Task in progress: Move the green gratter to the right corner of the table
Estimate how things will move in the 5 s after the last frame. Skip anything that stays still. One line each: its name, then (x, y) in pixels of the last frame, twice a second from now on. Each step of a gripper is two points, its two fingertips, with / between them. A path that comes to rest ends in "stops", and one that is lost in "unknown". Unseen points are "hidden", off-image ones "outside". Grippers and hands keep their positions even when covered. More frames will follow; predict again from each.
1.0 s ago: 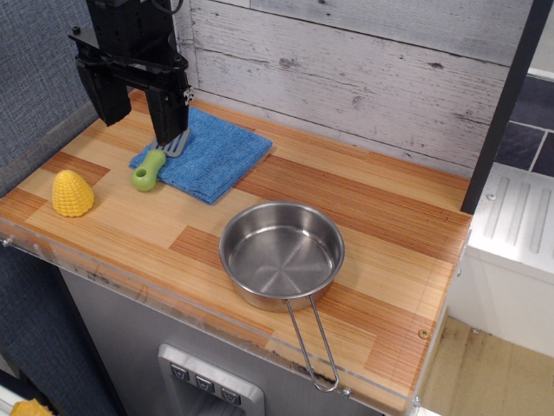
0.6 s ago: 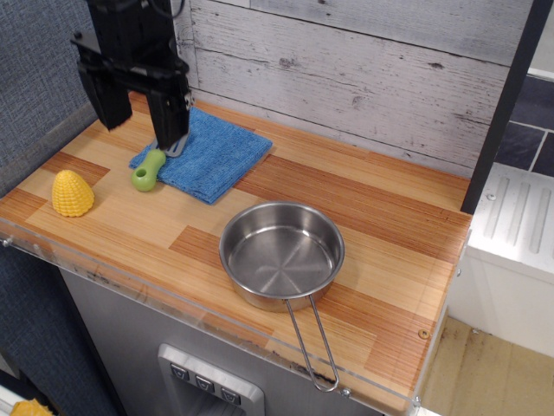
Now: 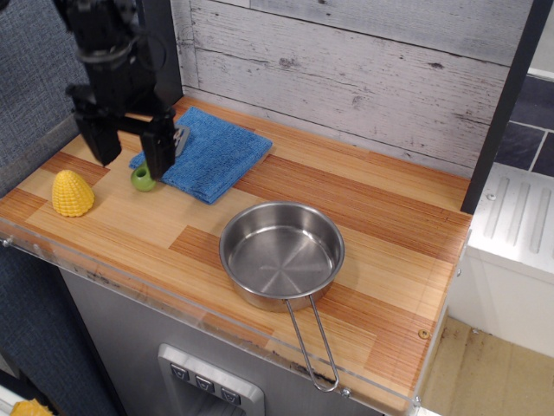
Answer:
grey spatula with green handle: (160, 157) (160, 157) (160, 157) (166, 148) (209, 115) (331, 146) (386, 164) (390, 188) (389, 196) stops
black robot gripper: (109, 162)/(157, 177) (114, 177)/(162, 190) (121, 185)/(153, 196) (132, 181)/(157, 189) (176, 151)/(203, 159) (293, 181)/(321, 194) (349, 198)/(379, 210) (353, 205)/(394, 218) (345, 215)/(403, 232) (231, 144)/(287, 159) (165, 111)/(216, 127)

